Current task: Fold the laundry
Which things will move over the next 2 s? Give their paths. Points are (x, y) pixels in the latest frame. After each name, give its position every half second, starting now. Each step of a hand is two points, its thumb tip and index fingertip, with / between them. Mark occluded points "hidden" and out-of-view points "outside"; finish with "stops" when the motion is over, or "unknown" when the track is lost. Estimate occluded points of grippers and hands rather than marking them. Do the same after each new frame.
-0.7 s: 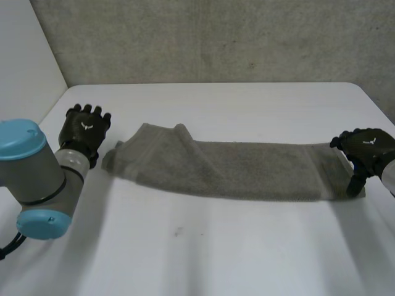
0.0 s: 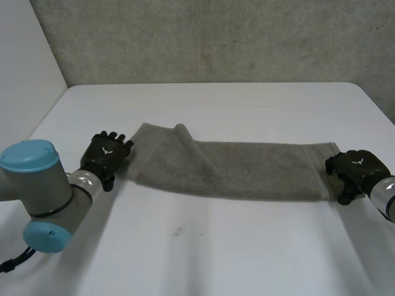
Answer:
gray towel: (230, 168) (222, 168) (216, 172) (226, 173) (264, 178)
left robot hand: (107, 189)/(131, 144) (80, 209)/(101, 171) (74, 219)/(98, 174) (72, 209)/(93, 158) (72, 205)/(92, 152)
right robot hand: (343, 202)/(329, 172) (339, 207)/(326, 178) (338, 203)/(326, 179) (339, 192)/(331, 178) outside

